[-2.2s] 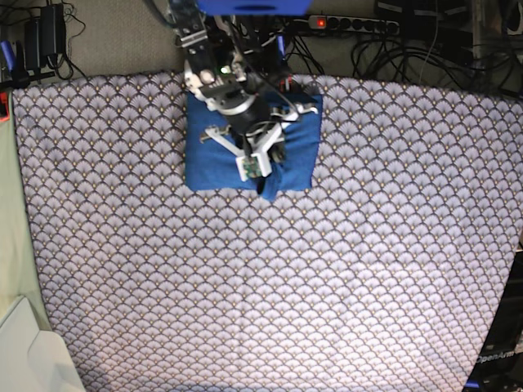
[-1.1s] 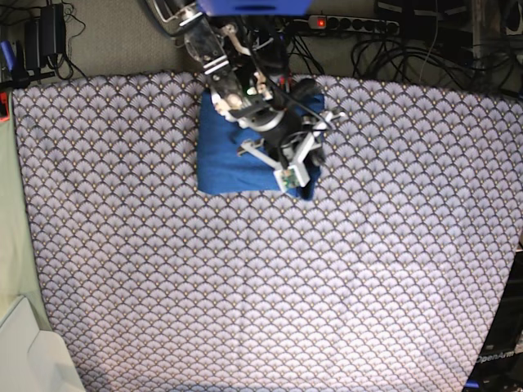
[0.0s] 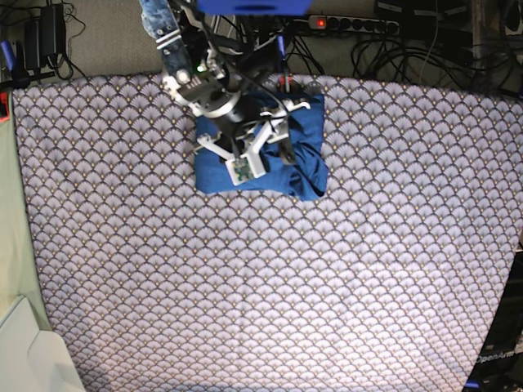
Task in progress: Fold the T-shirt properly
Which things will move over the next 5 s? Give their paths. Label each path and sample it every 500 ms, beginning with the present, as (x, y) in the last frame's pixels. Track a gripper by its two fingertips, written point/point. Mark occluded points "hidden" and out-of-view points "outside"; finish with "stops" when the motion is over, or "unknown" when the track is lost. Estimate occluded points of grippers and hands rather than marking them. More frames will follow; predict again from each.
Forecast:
robot's left gripper: outside outside outside outside outside (482, 144)/(469, 161) (371, 152)/(344, 178) (348, 160)/(311, 170) (344, 153)/(305, 160) (340, 157)/(303, 168) (336, 149)/(300, 160)
robot's right gripper: (294, 159)/(272, 167) (271, 159)/(250, 164) (339, 110)/(319, 122) (305, 142)/(284, 156) (237, 152)/(234, 154) (176, 141)/(155, 149) (149, 143)/(128, 151) (148, 147)/(127, 155) (145, 153)/(124, 161) (146, 157)/(125, 165) (143, 158)/(123, 166)

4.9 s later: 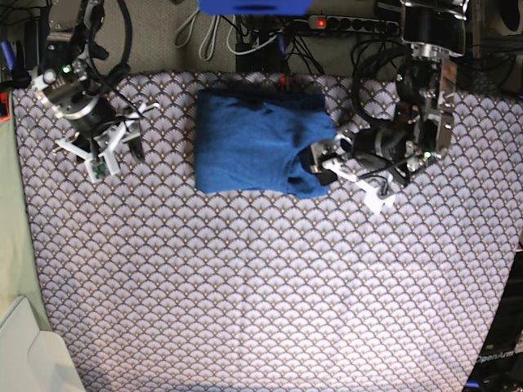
blue T-shirt: (261, 144) (260, 143) (258, 143) (257, 142) (258, 141) (256, 144) (243, 150) (222, 156) (209, 158) (203, 162) (207, 168)
robot's left gripper: (339, 151)/(304, 163) (334, 148)/(297, 157) (312, 143)/(275, 150) (308, 139)/(274, 147) (300, 134)/(288, 137) (297, 142)/(293, 142) (284, 170)/(280, 168) (244, 187)/(241, 183) (222, 197)/(219, 193) (205, 201)/(203, 196) (220, 221)/(207, 188)
robot's right gripper: (143, 158)/(123, 166) (143, 156)/(122, 165) (143, 156)/(123, 164) (143, 156)/(123, 165) (143, 156)/(123, 165) (143, 155)/(123, 163) (111, 153)/(90, 160) (68, 153)/(47, 157) (59, 151)/(39, 155) (60, 157)/(40, 160) (61, 160)/(41, 163)

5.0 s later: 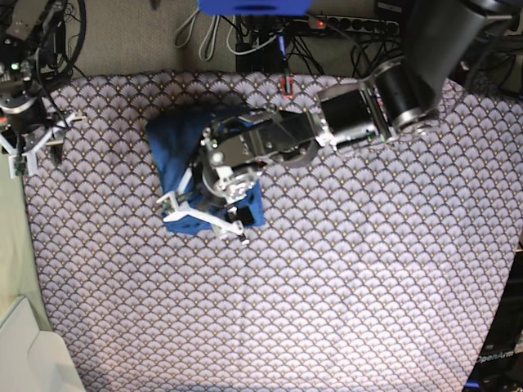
robot's left gripper: (220, 221)/(207, 188) (236, 263)/(209, 216) (428, 266)/(381, 244) (509, 162)/(462, 155) (514, 138)/(467, 132) (510, 136)/(463, 130) (506, 138)/(459, 126) (500, 129)/(454, 118) (489, 116)/(442, 105) (450, 81)/(427, 74) (384, 21)/(376, 20)
robot's right gripper: (61, 160)/(41, 163) (61, 159)/(41, 162) (166, 169)/(145, 179) (221, 180)/(203, 193) (236, 203)/(235, 203) (246, 209)/(244, 211) (238, 202)/(212, 221) (211, 148)/(185, 161) (192, 159)/(165, 173) (102, 87)/(79, 89) (127, 24)/(126, 24)

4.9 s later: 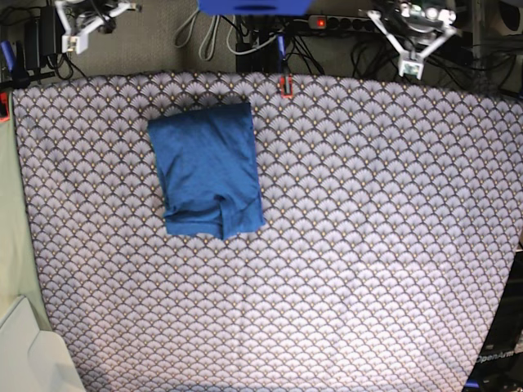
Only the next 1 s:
robot's left gripper: (401, 33)/(393, 31) outside (360, 6)/(359, 6)
robot's right gripper: (114, 29)/(112, 29) (157, 15)/(156, 14) (155, 7)/(154, 7)

